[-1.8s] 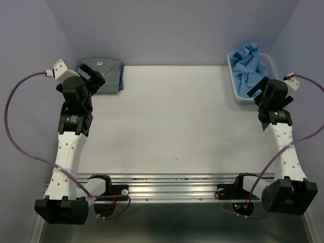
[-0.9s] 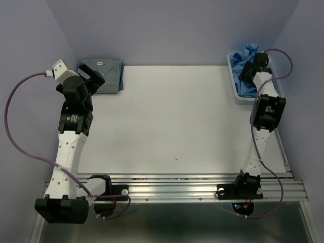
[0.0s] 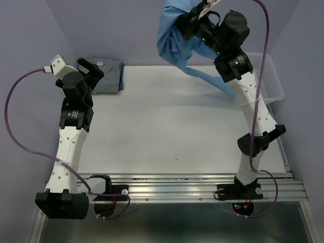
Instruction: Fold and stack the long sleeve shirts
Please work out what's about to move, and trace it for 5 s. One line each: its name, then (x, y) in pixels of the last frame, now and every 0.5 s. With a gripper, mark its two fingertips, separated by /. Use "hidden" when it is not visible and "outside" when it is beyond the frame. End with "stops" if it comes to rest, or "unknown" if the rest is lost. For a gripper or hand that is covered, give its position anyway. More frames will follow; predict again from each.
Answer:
light blue long sleeve shirt: (190, 44) (165, 95) (172, 116) (180, 121) (181, 120) (181, 117) (165, 119) (165, 118) (165, 116) (166, 115) (169, 106)
robot's left gripper: (81, 78)/(95, 65) (75, 78)/(89, 64) (106, 103)/(119, 94) (142, 151)/(155, 145) (154, 156)/(154, 156) (140, 105)/(140, 105) (101, 88)/(101, 88) (101, 85)/(101, 85) (102, 83)/(102, 83) (102, 81)/(102, 81) (99, 64)/(99, 64)
robot's right gripper: (172, 13)/(172, 13) (172, 37)/(173, 37) (209, 94)/(226, 96) (209, 94)/(226, 95) (212, 96)/(229, 98) (224, 113)/(241, 118) (205, 105)/(222, 107) (196, 99)/(211, 98) (200, 95)/(215, 93) (195, 87)/(210, 85) (212, 80)/(212, 80)

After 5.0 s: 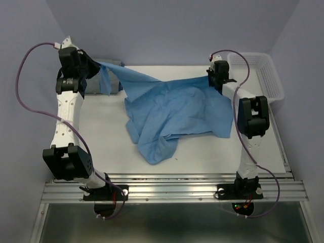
light blue long sleeve shirt: (169, 106) (164, 75) (164, 72) (167, 94) (170, 112) (172, 118) (172, 118) (170, 118) (166, 116) (163, 116) (161, 115)
robot's left gripper: (99, 64)/(99, 64) outside outside outside (78, 51)/(87, 47) (87, 51)/(103, 43) (135, 111)/(149, 105) (136, 119)/(150, 114) (128, 118)/(141, 112) (120, 113)/(133, 106) (121, 102)/(133, 95)
robot's right gripper: (212, 80)/(212, 80) (242, 16)/(242, 16) (283, 22)/(283, 22) (285, 20)/(285, 20) (202, 79)/(208, 76) (197, 75)/(211, 71) (190, 89)/(203, 90) (184, 81)/(196, 82) (191, 71)/(204, 71) (195, 66)/(210, 66) (192, 98)/(206, 100)

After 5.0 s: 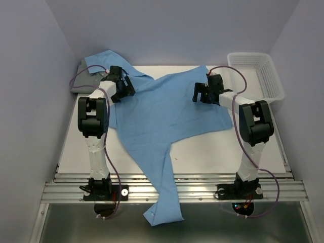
light blue long sleeve shirt: (161, 115) (166, 107) (167, 106) (168, 106) (168, 106) (168, 103) (169, 98) (170, 99) (171, 98) (171, 96) (171, 95)
robot's left gripper: (121, 101)/(134, 95) (133, 86)/(145, 81) (131, 75)/(143, 69) (116, 103)/(130, 94) (114, 129)/(127, 118) (113, 130)/(126, 120) (116, 127)/(130, 117) (133, 154)/(147, 146) (143, 159)/(156, 153) (154, 150)/(154, 150) (145, 117)/(145, 117)
robot's right gripper: (192, 99)/(206, 101) (199, 99)/(213, 101) (186, 101)/(200, 98) (154, 150)/(164, 137) (154, 174)/(158, 160) (155, 152)/(155, 152) (179, 135)/(184, 134) (180, 124)/(196, 122) (198, 124)/(215, 126) (210, 122)/(227, 126) (224, 119)/(240, 127)

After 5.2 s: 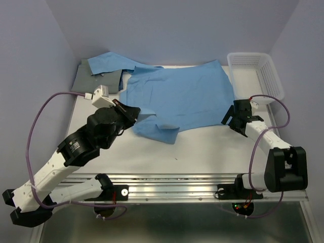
light blue long sleeve shirt: (171, 95) (169, 96) (169, 98) (170, 102) (172, 102) (169, 99) (169, 95) (169, 93) stops
robot's left gripper: (138, 108)/(138, 108) (111, 108)/(111, 108) (114, 108)/(114, 108) (105, 104)/(105, 104) (132, 83)/(132, 83) (135, 44)/(135, 44) (138, 27)/(138, 27) (141, 19)/(141, 19) (140, 21)/(140, 21) (136, 26)/(137, 26) (129, 37)/(142, 39)
robot's right gripper: (226, 123)/(241, 131) (226, 119)/(240, 127) (228, 120)/(235, 124) (233, 130)/(233, 130) (232, 124)/(232, 124) (230, 110)/(230, 110) (226, 99)/(226, 99) (225, 95)/(225, 95) (223, 95)/(223, 95) (218, 92)/(221, 92) (206, 87)/(222, 89)

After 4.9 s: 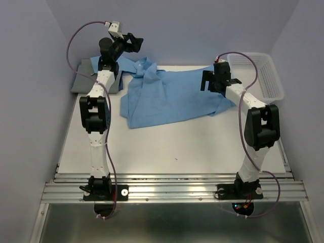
light blue long sleeve shirt: (169, 92) (169, 92) (169, 92) (169, 92) (171, 88) (165, 88) (163, 94) (164, 107) stops
robot's left gripper: (130, 36)/(143, 38) (129, 70)/(143, 68) (124, 132)/(137, 123) (134, 125)/(135, 124) (133, 102)/(133, 102) (117, 89)/(117, 89) (113, 103)/(113, 103) (110, 136)/(118, 128) (113, 129)/(124, 117) (121, 140)/(132, 129) (114, 138)/(125, 127)
robot's right gripper: (204, 87)/(220, 89) (209, 113)/(225, 116) (209, 120)/(224, 124) (213, 116)/(219, 117) (217, 113)/(217, 113) (233, 102)/(233, 102) (240, 99)/(240, 99) (250, 110)/(268, 118) (201, 120)/(216, 122) (213, 134)/(229, 138) (235, 127)/(251, 135)

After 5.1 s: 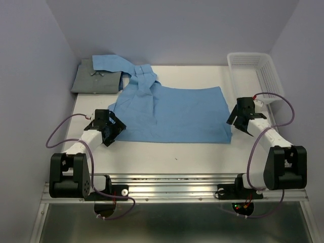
light blue long sleeve shirt: (163, 108) (163, 108) (163, 108) (163, 108) (163, 108) (163, 108) (162, 107) (160, 104) stops
robot's left gripper: (113, 140)/(124, 128) (113, 95)/(126, 85) (133, 59)/(146, 57) (132, 67)/(145, 65) (132, 69)/(142, 63) (134, 69)/(144, 63) (142, 71)/(142, 71) (139, 61)/(139, 61) (141, 47)/(141, 47) (139, 60)/(139, 60) (135, 52)/(135, 52)
robot's right gripper: (233, 123)/(249, 131) (207, 105)/(223, 107) (207, 107)/(224, 110) (211, 112)/(227, 115) (214, 113)/(232, 115) (217, 112)/(234, 114) (217, 113)/(235, 114) (217, 112)/(235, 113) (217, 109)/(235, 110) (215, 113)/(232, 114) (215, 115)/(233, 116)

